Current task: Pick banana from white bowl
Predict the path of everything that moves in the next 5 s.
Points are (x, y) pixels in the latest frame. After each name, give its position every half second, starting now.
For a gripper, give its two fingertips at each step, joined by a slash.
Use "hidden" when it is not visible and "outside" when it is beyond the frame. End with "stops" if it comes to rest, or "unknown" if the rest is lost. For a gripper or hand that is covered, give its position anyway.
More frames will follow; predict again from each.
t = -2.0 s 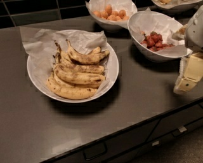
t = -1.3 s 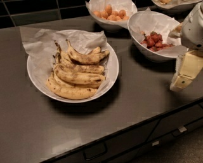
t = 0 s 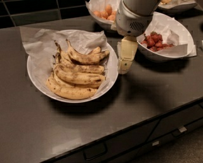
brown-spotted banana: (86, 57) (86, 57) (86, 57) (86, 57) (86, 57) (86, 57) (86, 57) (80, 57) (76, 57) stops
white paper-lined bowl of bananas: (73, 67) (73, 67) (73, 67) (73, 67) (73, 67) (73, 66) (74, 66) (69, 66) stops
robot gripper: (122, 73)/(114, 28) (112, 73)/(106, 32) (102, 73)/(98, 38) (93, 72)/(89, 44) (90, 72)/(87, 43) (88, 72)/(84, 41) (81, 73)/(77, 46) (76, 73)/(72, 47) (70, 71)/(65, 45) (74, 72)/(68, 41) (75, 72)/(69, 38)

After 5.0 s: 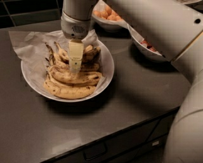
robot gripper: (75, 72)/(69, 38) (75, 69)/(71, 38) (74, 67)/(71, 40) (73, 67)/(71, 41) (74, 67)/(72, 43) (76, 67)/(73, 44) (77, 67)/(75, 45) (77, 67)/(75, 47) (76, 66)/(75, 49) (76, 65)/(75, 50) (76, 65)/(75, 51)

